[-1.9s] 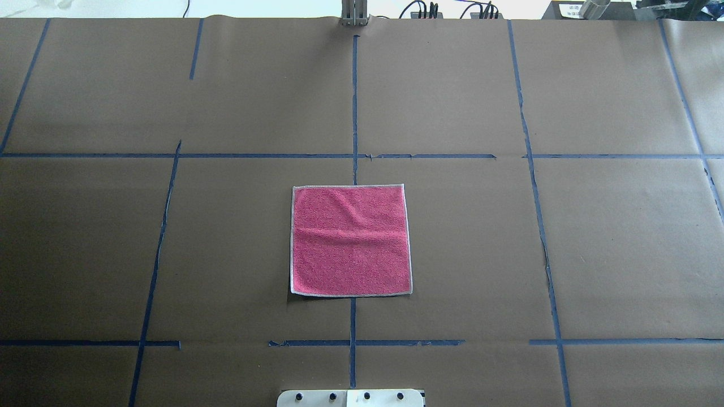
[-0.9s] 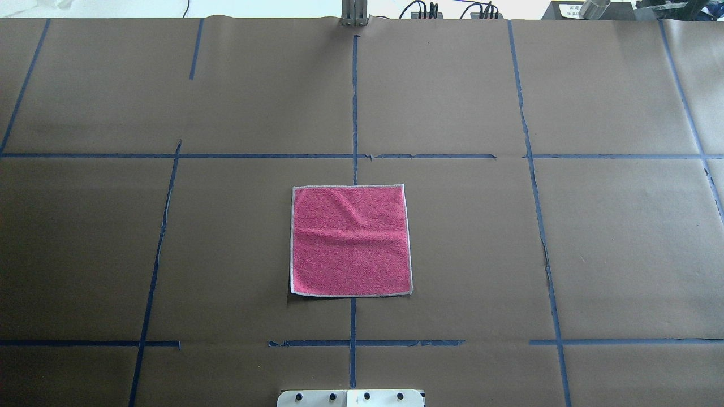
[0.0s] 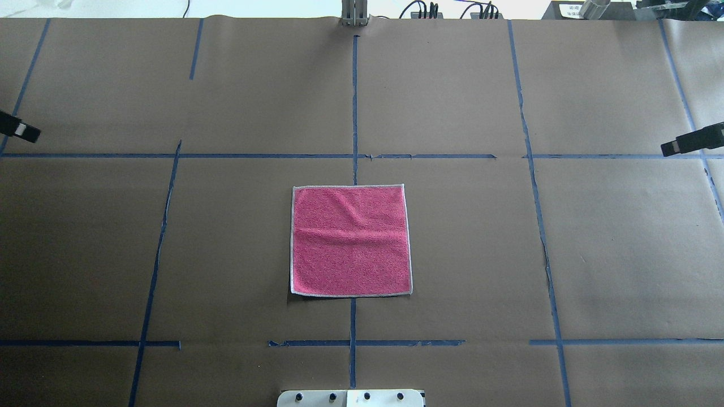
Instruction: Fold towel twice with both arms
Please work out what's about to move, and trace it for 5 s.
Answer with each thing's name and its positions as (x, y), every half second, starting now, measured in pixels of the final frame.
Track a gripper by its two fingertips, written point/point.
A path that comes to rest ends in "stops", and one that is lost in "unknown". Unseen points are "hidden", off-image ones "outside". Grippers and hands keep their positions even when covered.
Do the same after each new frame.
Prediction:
robot's left gripper: outside/(36, 135) (115, 180)/(161, 182) (217, 257)/(256, 251) (249, 293)/(286, 286) (269, 300)/(302, 293) (273, 295)/(300, 289) (278, 286)/(305, 279) (293, 282)/(299, 280) (296, 282)/(300, 281) (292, 283)/(302, 280) (291, 284)/(302, 282)
robot's right gripper: (660, 151)/(698, 142) (572, 176)/(612, 177) (500, 210)/(545, 217) (433, 244)/(480, 251) (415, 257)/(459, 264) (411, 261)/(456, 267) (410, 263)/(455, 269) stops

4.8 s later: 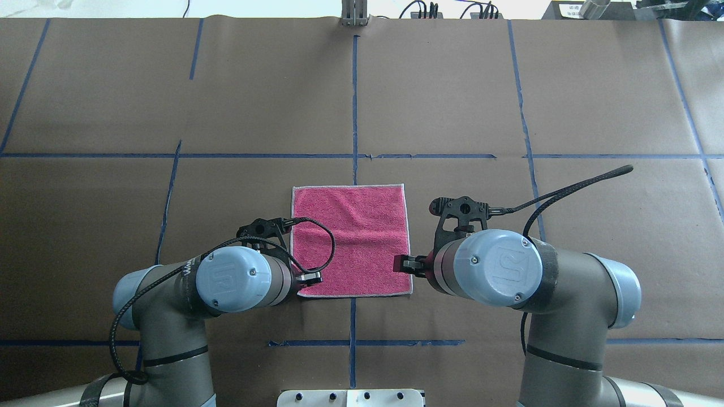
robot's right gripper: (409, 268)/(454, 273) (409, 268)/(454, 274) (405, 270)/(449, 277) (396, 273)/(432, 282) (399, 282)/(428, 290) (398, 291)/(423, 298) (399, 291)/(422, 298) (402, 290)/(420, 296) (403, 289)/(416, 293) (404, 289)/(414, 292) (409, 287)/(409, 287)

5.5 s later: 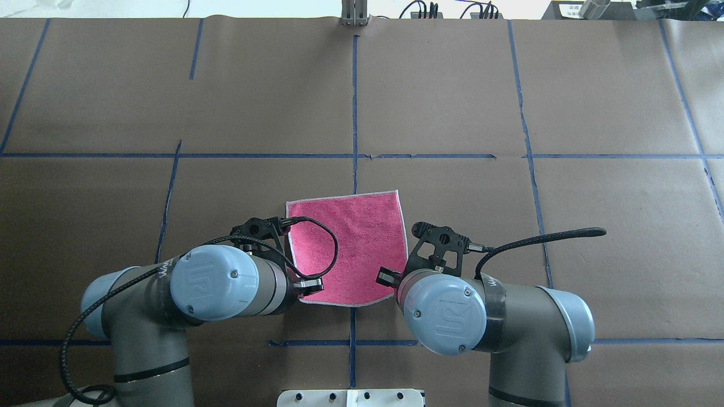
robot's left gripper: (299, 290)/(300, 289) (292, 297)/(292, 297) (283, 284)/(284, 284) (280, 273)/(281, 273) (287, 255)/(288, 255) (284, 242)/(287, 241) (259, 202)/(293, 198) (253, 209)/(298, 204) (256, 243)/(301, 237) (277, 269)/(306, 263) (280, 270)/(307, 264)
robot's right gripper: (409, 283)/(409, 283) (417, 283)/(417, 283) (405, 260)/(405, 260) (394, 231)/(394, 231) (398, 220)/(398, 220) (399, 214)/(399, 214) (386, 177)/(401, 181) (393, 149)/(435, 156) (468, 126)/(513, 125) (514, 122)/(559, 117) (518, 122)/(563, 117)

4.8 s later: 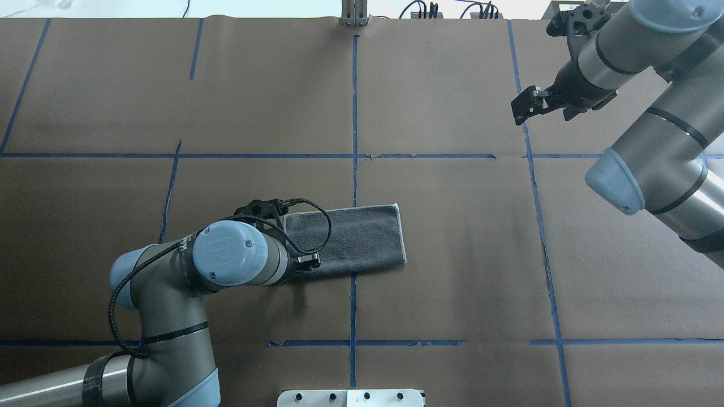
pink and grey towel: (343, 242) (343, 242) (343, 242) (345, 241) (359, 238) (375, 236) (380, 235) stops
robot's left gripper: (279, 271)/(307, 264) (280, 270)/(304, 265) (287, 269)/(297, 267) (295, 262)/(297, 262) (325, 246)/(326, 246) (372, 231)/(373, 231) (391, 224)/(392, 224) (392, 224)/(393, 224) (396, 240)/(397, 240) (390, 252)/(413, 251) (354, 236)/(402, 238)
robot's right gripper: (517, 122)/(562, 117) (518, 121)/(564, 117) (519, 122)/(564, 117) (520, 122)/(565, 118) (541, 123)/(586, 118) (580, 123)/(625, 115) (590, 123)/(635, 115) (591, 123)/(635, 114) (591, 123)/(636, 115) (592, 122)/(636, 114) (599, 116)/(644, 108)

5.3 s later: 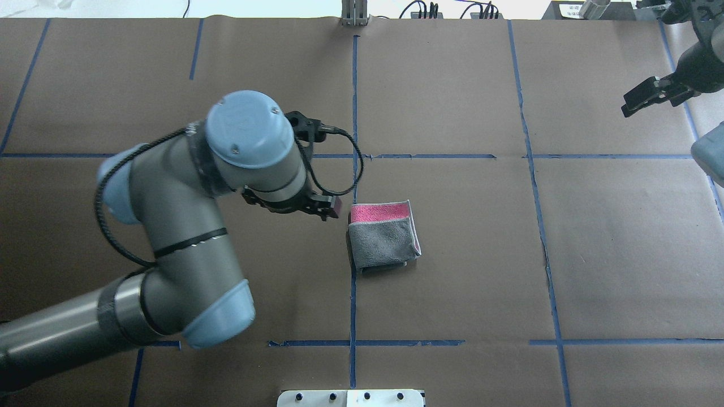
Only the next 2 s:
robot's left gripper: (272, 204)/(319, 212) (107, 162)/(153, 180) outside outside outside
robot's right gripper: (630, 113)/(675, 102) outside outside outside outside

